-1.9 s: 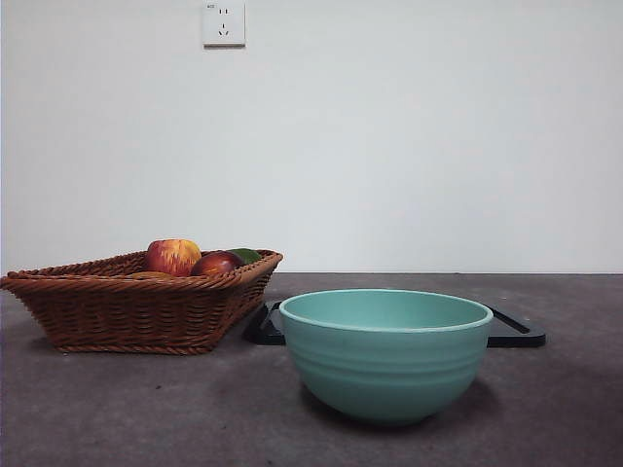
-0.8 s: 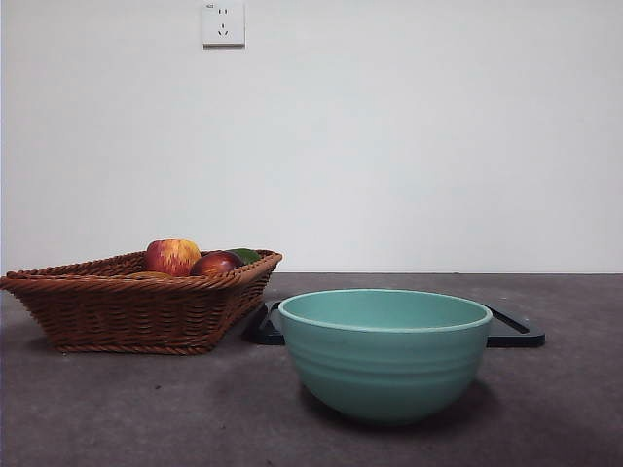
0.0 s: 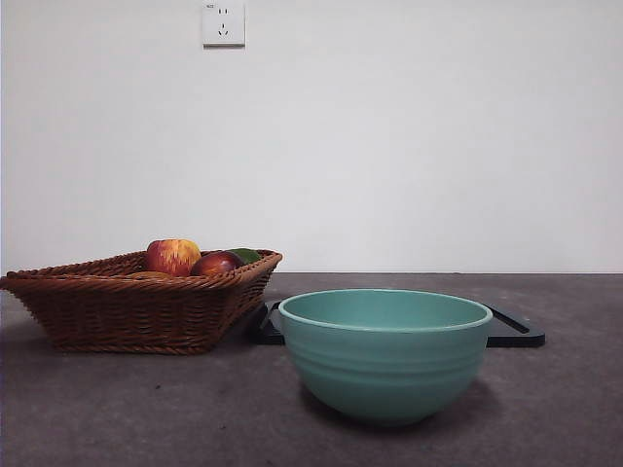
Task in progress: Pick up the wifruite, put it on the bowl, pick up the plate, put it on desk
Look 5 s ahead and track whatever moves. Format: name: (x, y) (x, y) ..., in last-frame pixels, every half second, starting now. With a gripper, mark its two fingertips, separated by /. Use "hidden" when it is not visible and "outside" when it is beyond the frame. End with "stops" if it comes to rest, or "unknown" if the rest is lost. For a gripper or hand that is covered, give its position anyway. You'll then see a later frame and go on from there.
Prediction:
brown kiwifruit: (148, 295) (148, 295) (148, 295) (148, 295) (148, 295) (148, 295) (184, 186) (293, 168) (371, 304) (388, 348) (389, 350)
left gripper: outside outside outside (64, 116)/(139, 81) (87, 203)/(162, 181) (118, 280)/(175, 273) (158, 180)/(215, 174) (262, 156)/(333, 151) (347, 292)/(416, 298) (364, 338)/(433, 340) (330, 133)/(400, 101)

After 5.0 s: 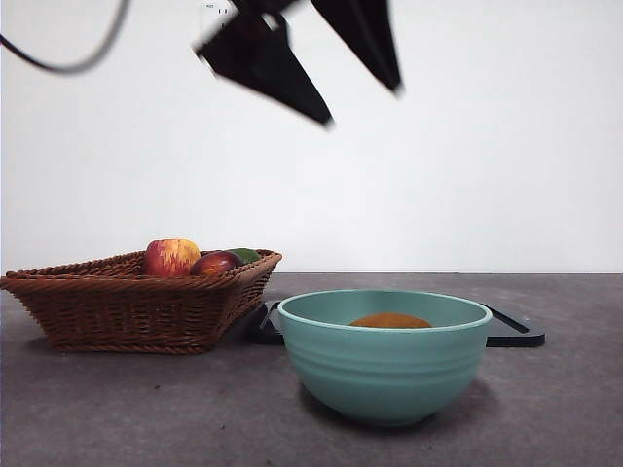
brown kiwifruit: (389, 350) (389, 350) (389, 350) (389, 350) (389, 350) (392, 349) (366, 302) hidden hidden hidden hidden
teal bowl: (386, 354) (386, 354) (386, 354) (386, 354) (386, 354) (387, 353) (358, 308) (373, 232) (374, 272) (375, 295) (375, 295)
left gripper: (328, 124)/(398, 91) outside (48, 91)/(90, 1) (48, 91)/(90, 1) (53, 87)/(91, 0) stops
right gripper: outside outside outside (582, 77)/(621, 115) (465, 243)/(524, 269) (451, 341)/(465, 344) (417, 281)/(429, 284) (419, 216)/(428, 220) (416, 254)/(425, 258) (407, 249)/(432, 256) (445, 108)/(481, 115)

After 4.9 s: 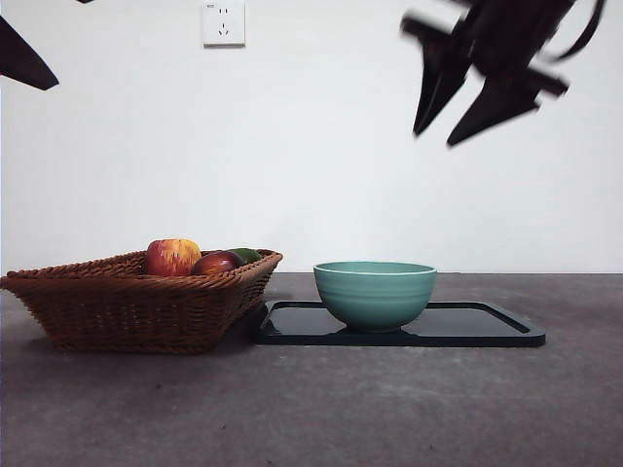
left gripper: (54, 87)/(91, 0) (61, 82)/(96, 0) (62, 81)/(97, 0) (68, 78)/(102, 0) (117, 65)/(150, 0) (275, 100)/(318, 57) (347, 202)/(392, 188) (359, 266)/(400, 259) (361, 276)/(395, 273) (333, 55)/(378, 44) outside
right gripper: (416, 134)/(450, 145) (555, 7)/(599, 1) (580, 21)/(611, 44) (600, 32)/(621, 77) stops

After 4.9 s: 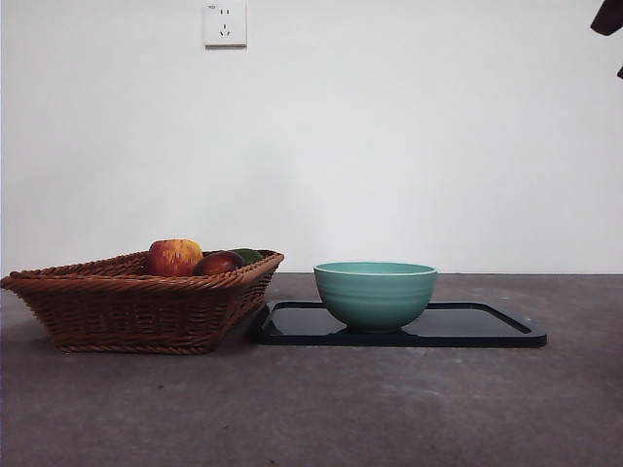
brown kiwifruit: hidden hidden (105, 112) (138, 256) (140, 290) stops
left gripper: outside outside (76, 100)/(136, 96) (118, 246)/(169, 247) (110, 288)/(171, 287) (82, 143)/(121, 111) (54, 53)/(80, 0) (36, 57)/(63, 0) stops
right gripper: (597, 31)/(619, 76) (593, 29)/(616, 75) (589, 27)/(613, 73) (589, 27)/(613, 73) (589, 27)/(613, 73) (585, 25)/(610, 71) (582, 23)/(607, 70) (564, 23)/(601, 71) (490, 61)/(545, 99) (410, 175)/(463, 192) (400, 282)/(445, 291)

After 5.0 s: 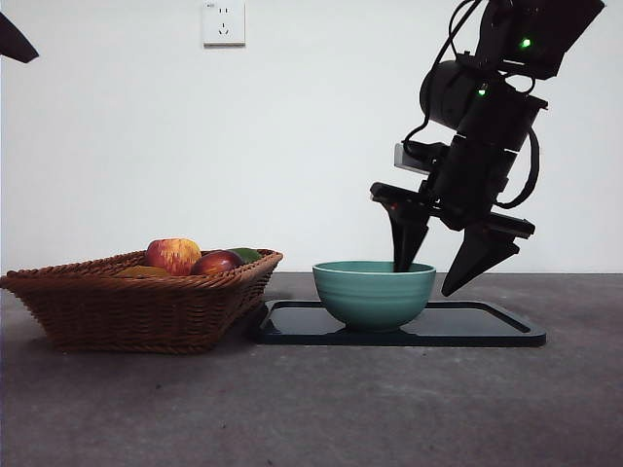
teal bowl: (374, 295) (388, 205) (403, 118) (441, 83) (391, 286) (387, 320) (384, 353) stops
left gripper: (33, 59)/(61, 0) (33, 60)/(61, 0) (32, 60)/(60, 0) (26, 63)/(56, 0) (26, 63)/(56, 0) (25, 64)/(54, 0) (24, 64)/(54, 0) (24, 64)/(54, 0) (26, 61)/(53, 1) (43, 28)/(52, 17) (43, 25)/(52, 14)
right gripper: (399, 286)/(445, 295) (425, 195)/(452, 201) (453, 106)/(462, 110) (501, 67)/(519, 76) (441, 271)/(457, 275) (430, 261)/(466, 266) (422, 242)/(477, 252) (489, 42)/(536, 112) (512, 12)/(551, 89) (528, 46)/(536, 59) (528, 46)/(535, 59)

